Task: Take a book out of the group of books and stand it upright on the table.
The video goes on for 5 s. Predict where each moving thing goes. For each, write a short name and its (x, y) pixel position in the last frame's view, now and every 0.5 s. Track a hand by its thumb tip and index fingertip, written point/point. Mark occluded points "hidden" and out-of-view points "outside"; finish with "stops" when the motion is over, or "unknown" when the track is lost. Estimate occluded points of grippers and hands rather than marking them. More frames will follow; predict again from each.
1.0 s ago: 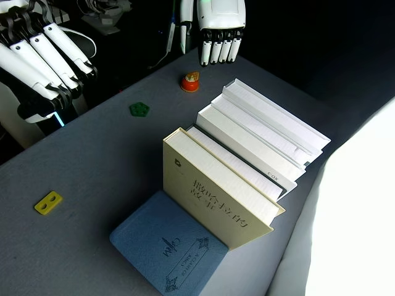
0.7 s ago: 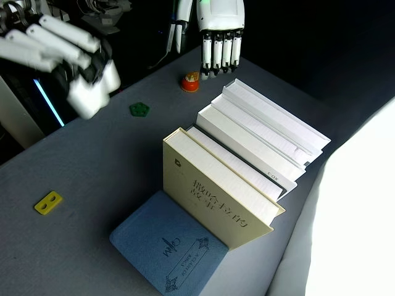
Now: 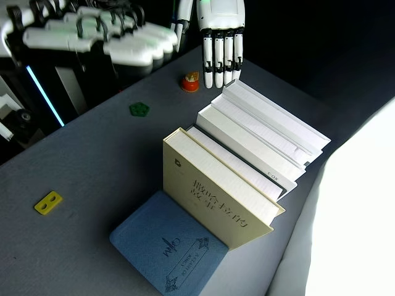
black hardcover book: (223, 181) (223, 181) (223, 181) (223, 181) (223, 181) (221, 179) (211, 171) (197, 159) (185, 150) (179, 149) (181, 164)
left robot hand: (127, 35)/(174, 40) (165, 67)/(207, 89) (179, 73)/(222, 103) (176, 84)/(213, 119) (173, 86)/(206, 125) (166, 85)/(200, 122) (151, 78)/(185, 113) (135, 70)/(168, 102) (122, 68)/(156, 98) (113, 77)/(149, 104) (106, 103)/(142, 130)
right robot hand: (177, 51)/(209, 87) (167, 53)/(201, 85) (173, 50)/(206, 86) stops

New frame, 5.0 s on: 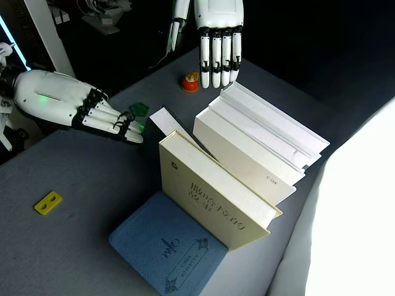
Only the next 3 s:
black hardcover book: (180, 162) (185, 175) (185, 175) (185, 175) (184, 175) stops
left robot hand: (106, 101)/(142, 128) (105, 113)/(141, 139) (101, 95)/(137, 124) (117, 92)/(154, 120) (120, 89)/(157, 117) (109, 85)/(148, 114) (98, 81)/(139, 112)

